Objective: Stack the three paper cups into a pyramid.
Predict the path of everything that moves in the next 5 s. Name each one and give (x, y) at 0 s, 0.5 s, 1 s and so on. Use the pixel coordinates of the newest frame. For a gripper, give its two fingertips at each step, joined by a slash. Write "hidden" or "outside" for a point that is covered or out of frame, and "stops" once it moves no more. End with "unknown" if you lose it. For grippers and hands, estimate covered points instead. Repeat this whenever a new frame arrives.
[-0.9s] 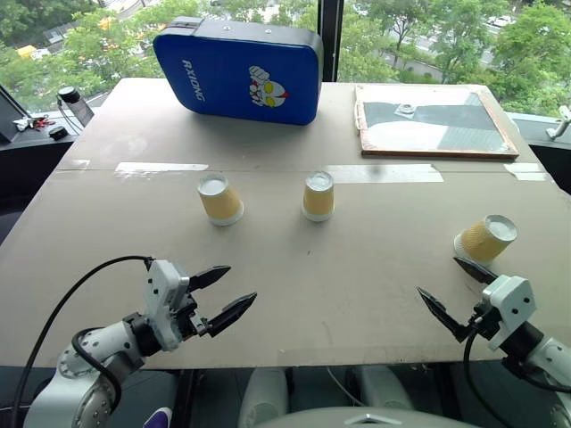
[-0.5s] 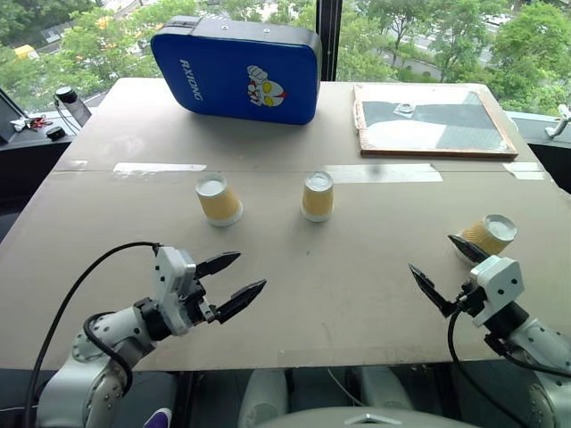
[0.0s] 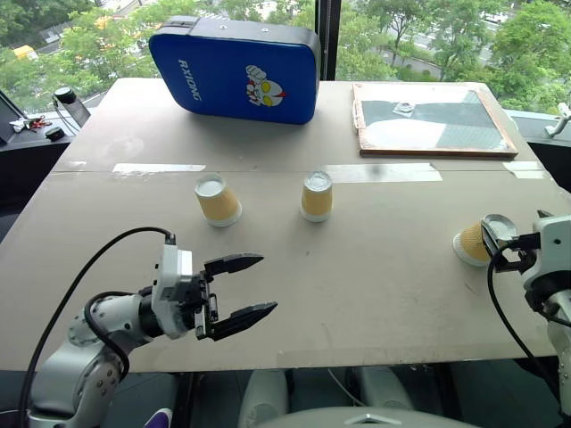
yellow paper cup: (484, 240) (482, 238) (424, 233) (366, 228) (359, 237) (360, 234) (355, 228) (352, 226) (355, 226) stops
left gripper: (264, 258)/(277, 303) (265, 258)/(276, 308) (248, 253)/(263, 296) (231, 249)/(250, 284) (226, 255)/(246, 291) (226, 255)/(246, 291) (226, 250)/(247, 285) (249, 207)/(273, 235) (294, 172)/(318, 193) (317, 167)/(338, 188) (310, 167)/(331, 186)
right gripper: (538, 210)/(481, 221) (509, 217)/(464, 220) (438, 207)/(406, 222) (368, 197)/(349, 225) (356, 208)/(342, 235) (355, 205)/(343, 231) (350, 199)/(333, 231) (374, 190)/(353, 233) (431, 211)/(397, 254) (465, 230)/(422, 270) (461, 226)/(419, 268)

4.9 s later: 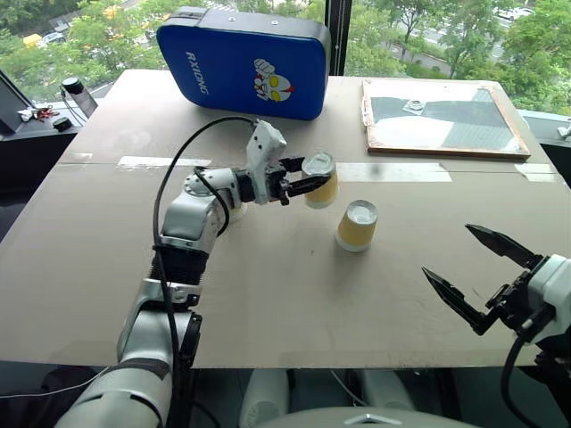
yellow paper cup: (320, 180) (318, 225) (320, 226) (315, 228) (319, 228) (320, 227) (320, 227) (320, 227) (319, 228) stops
yellow paper cup: (223, 196) (228, 195) (228, 195) (222, 198) (228, 196) (229, 195) (284, 180) (335, 182) (345, 190) stops
left gripper: (310, 159)/(331, 177) (310, 202)/(329, 224) (313, 203)/(333, 223) (257, 205)/(282, 224) (210, 194)/(243, 208) (208, 183)/(239, 191) (269, 156)/(296, 171) (327, 153)/(349, 176) (332, 161)/(351, 186) (309, 161)/(328, 186) (285, 161)/(304, 185)
right gripper: (465, 225)/(421, 267) (448, 230)/(411, 274) (446, 232)/(410, 276) (422, 220)/(392, 272) (402, 212)/(380, 268) (402, 215)/(379, 271) (421, 223)/(393, 273) (446, 235)/(409, 280) (456, 240)/(418, 284) (455, 234)/(420, 278) (454, 227)/(423, 272)

